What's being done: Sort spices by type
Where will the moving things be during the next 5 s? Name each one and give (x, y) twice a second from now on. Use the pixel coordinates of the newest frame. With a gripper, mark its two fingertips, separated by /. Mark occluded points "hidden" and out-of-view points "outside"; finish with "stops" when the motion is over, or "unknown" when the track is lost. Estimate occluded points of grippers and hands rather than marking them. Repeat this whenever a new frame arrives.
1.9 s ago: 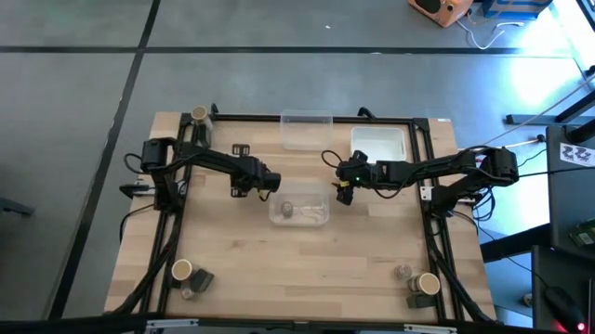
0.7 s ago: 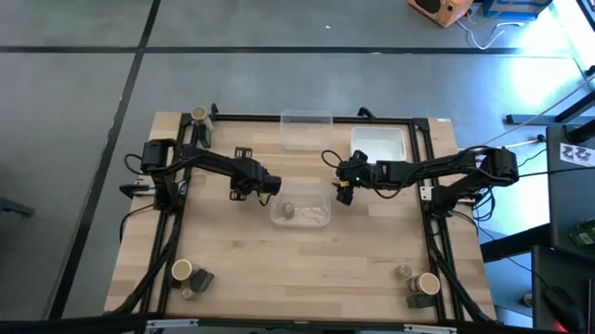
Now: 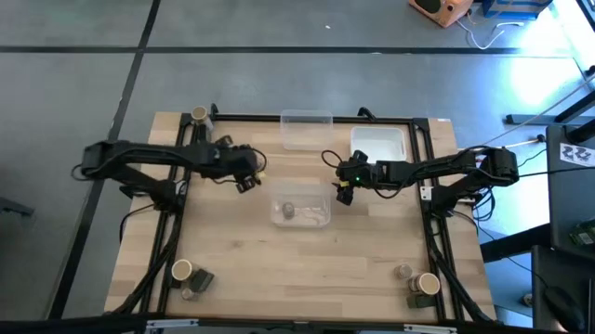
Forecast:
robot's left gripper: (244, 156)/(248, 164) (248, 161)/(253, 167) (253, 162)/(258, 168) (254, 165)/(258, 172) (254, 166)/(259, 173) (257, 161)/(263, 168) (261, 156)/(266, 163) (270, 156)/(270, 157) (259, 150)/(268, 161) (256, 155)/(267, 165) (257, 159)/(267, 170)

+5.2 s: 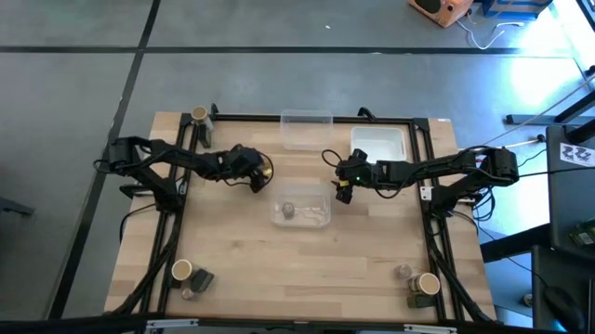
robot's left gripper: (258, 160)/(266, 173) (260, 160)/(263, 168) (264, 166)/(265, 170) (264, 167)/(264, 168) (263, 159)/(264, 162) (261, 155)/(269, 166) (266, 157)/(276, 164) (264, 155)/(276, 161) (260, 164)/(272, 170) (262, 167)/(269, 172) (271, 162)/(277, 170)

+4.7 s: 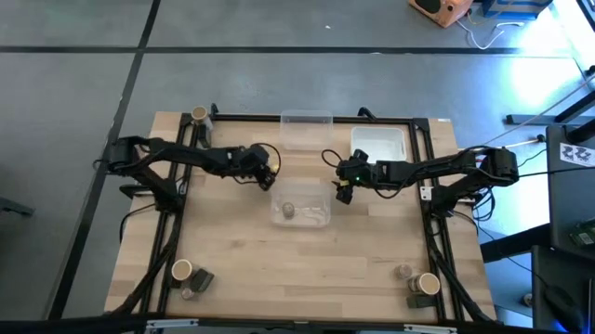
pinkish clear spice grinder: hidden hidden hidden (301, 196) (303, 195) (305, 193) (304, 193) (304, 193) (304, 194) (310, 198) (316, 203)
robot's left gripper: (264, 165)/(270, 171) (280, 167)/(284, 176) (302, 184)/(304, 194) (312, 190)/(313, 201) (314, 190)/(315, 201) (314, 187)/(315, 198) (313, 189)/(314, 199) (313, 189)/(314, 199) (313, 189)/(314, 199) (321, 198)/(322, 209) (324, 198)/(325, 209)
robot's right gripper: (333, 181)/(339, 167) (331, 188)/(336, 173) (324, 201)/(324, 184) (320, 196)/(321, 179) (319, 198)/(320, 184) (316, 191)/(316, 190) (312, 192)/(312, 192) (314, 193)/(314, 192) (310, 189)/(310, 188) (322, 188)/(322, 187) (328, 189)/(328, 188)

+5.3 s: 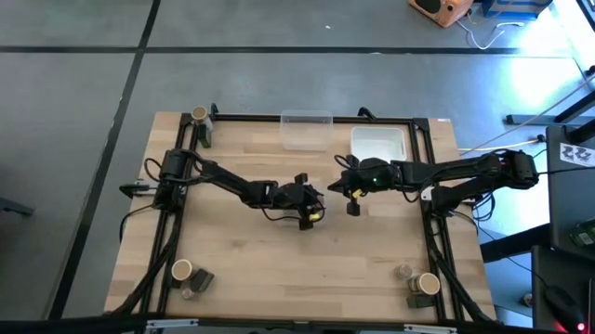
robot's left gripper: (323, 198)/(324, 208) (323, 199)/(324, 209) (323, 199)/(324, 209) (322, 200)/(323, 210) (321, 199)/(322, 210) (321, 199)/(323, 210) (321, 199)/(322, 210) (319, 196)/(322, 212) (316, 193)/(318, 210) (297, 184)/(300, 201) (275, 167)/(281, 184)
robot's right gripper: (328, 189)/(328, 188) (328, 193)/(328, 192) (320, 203)/(320, 202) (318, 202)/(318, 201) (317, 203)/(316, 202) (315, 203)/(315, 202) (316, 203)/(316, 203) (316, 203)/(316, 203) (315, 201)/(315, 200) (317, 195)/(317, 194) (317, 191)/(317, 190)

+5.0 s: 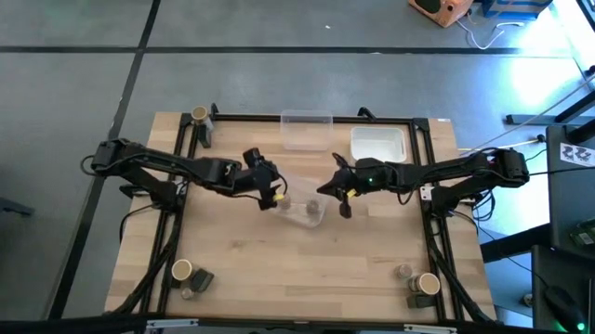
robot's left gripper: (275, 167)/(281, 184) (262, 140)/(271, 154) (224, 123)/(238, 131) (205, 122)/(220, 128) (196, 126)/(211, 132) (197, 128)/(211, 134) (201, 132)/(212, 137) (212, 134)/(217, 138) (234, 124)/(241, 127) (280, 119)/(285, 125) (293, 115)/(296, 122)
robot's right gripper: (317, 191)/(317, 190) (321, 168)/(321, 167) (326, 158)/(326, 157) (325, 159)/(325, 158) stops

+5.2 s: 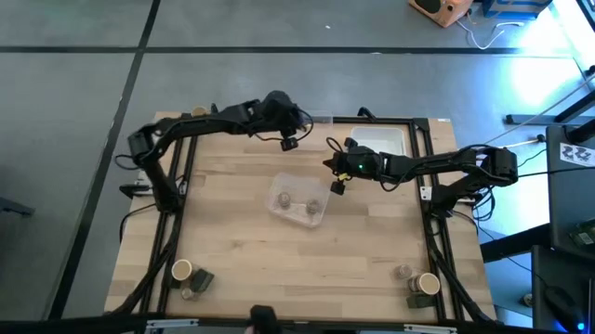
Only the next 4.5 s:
robot's left gripper: (297, 116)/(299, 124) (295, 115)/(296, 122) (291, 121)/(293, 127) (291, 120)/(293, 130) (288, 109)/(291, 121) (274, 122)/(277, 135) (262, 162)/(265, 176) (252, 200)/(254, 215) (230, 232)/(235, 246) (234, 241)/(239, 255)
robot's right gripper: (324, 163)/(324, 162) (324, 163)/(324, 162) (324, 163)/(324, 162) (324, 163)/(324, 162) (323, 164)/(323, 163) (323, 164)/(323, 164) (323, 164)/(323, 164) (325, 166)/(325, 166) (315, 167)/(315, 167) (313, 170)/(313, 169)

